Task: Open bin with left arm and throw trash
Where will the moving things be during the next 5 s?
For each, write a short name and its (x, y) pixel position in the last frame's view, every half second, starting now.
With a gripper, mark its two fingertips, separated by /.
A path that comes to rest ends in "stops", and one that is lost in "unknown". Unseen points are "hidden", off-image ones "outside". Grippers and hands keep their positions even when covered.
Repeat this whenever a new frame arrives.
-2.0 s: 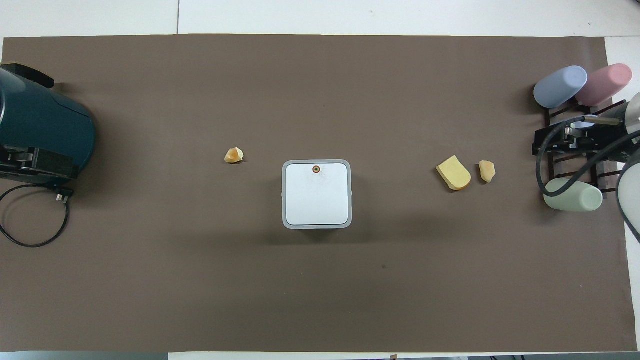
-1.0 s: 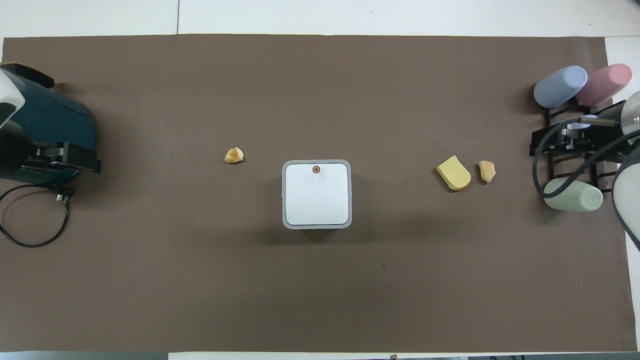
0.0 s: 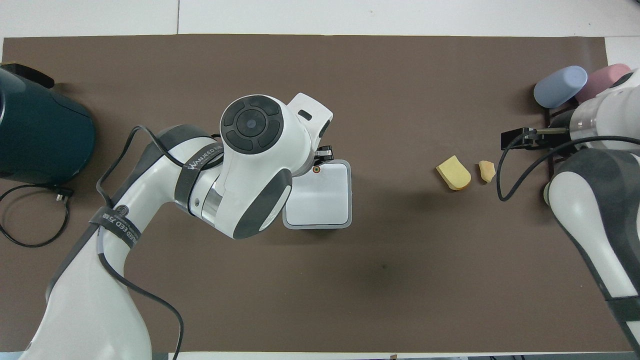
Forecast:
white bin lid: (317, 194) (317, 194) (317, 194) (317, 194) (317, 197) (317, 218) stops
small pale bread piece: (487, 171) (487, 171) (487, 171) (488, 169) (489, 165) (481, 157) (379, 168) (330, 178) (316, 195) (306, 208) (303, 211)
robot's left gripper: (306, 164)/(306, 164) (313, 169)/(312, 169) (318, 174)/(318, 174) (318, 175)/(318, 175) (316, 175)/(315, 175) (258, 166)/(257, 167) (201, 148)/(185, 149) (232, 149)/(201, 151) (241, 151)/(210, 152) (243, 153)/(219, 154) (240, 154)/(228, 155)
robot's right gripper: (551, 145)/(505, 145) (511, 156)/(474, 158) (505, 165)/(470, 166) (499, 168)/(480, 170) (489, 165)/(487, 165) (482, 156)/(479, 156) (377, 165)/(374, 164) (325, 182)/(322, 181) (335, 189)/(309, 182) (354, 184)/(315, 172) (425, 161)/(388, 156)

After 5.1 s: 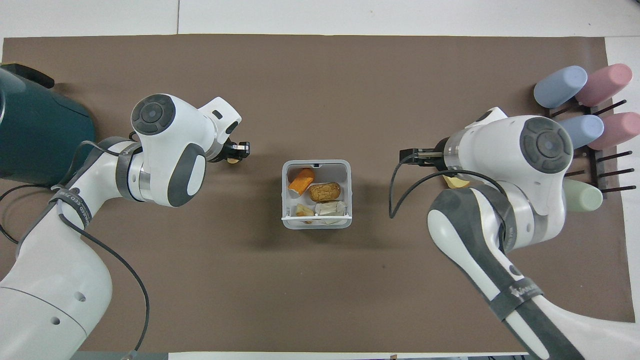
orange-crusted bread piece: (234, 155) (234, 147) (268, 135) (315, 173) (316, 191) (304, 201) (304, 201) (304, 201) hidden hidden hidden
large yellow bread slice: (453, 173) (453, 173) (453, 173) (453, 171) (450, 165) (424, 161) (347, 172) (315, 183) (300, 198) stops
robot's left gripper: (239, 155)/(229, 155) (238, 147)/(230, 147) (270, 133)/(262, 135) (313, 177)/(305, 178) (321, 190)/(301, 191) (312, 170)/(270, 175) (200, 133)/(155, 144) (99, 154)/(48, 155) (76, 170)/(19, 168) (84, 170)/(28, 170) (75, 154)/(20, 156)
robot's right gripper: (443, 161)/(406, 159) (483, 165)/(450, 180) (476, 167)/(447, 186) (462, 172)/(445, 183) (455, 169)/(452, 170) (430, 166)/(426, 166) (341, 177)/(338, 176) (328, 187)/(313, 184) (347, 192)/(308, 185) (406, 158)/(365, 153) (470, 141)/(429, 135)

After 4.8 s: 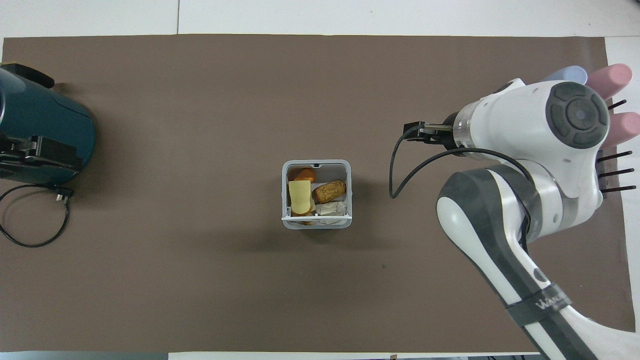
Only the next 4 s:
robot's left gripper: (78, 165)/(22, 166) (80, 154)/(25, 154) (85, 157)/(30, 157) (82, 158)/(26, 158) (94, 159)/(38, 158) stops
robot's right gripper: (451, 142)/(410, 136) (509, 147)/(466, 138) (541, 148)/(494, 139) (558, 139)/(508, 133) (591, 150)/(539, 142) (597, 152)/(544, 146) (607, 159)/(553, 153) (611, 161)/(557, 155) unknown

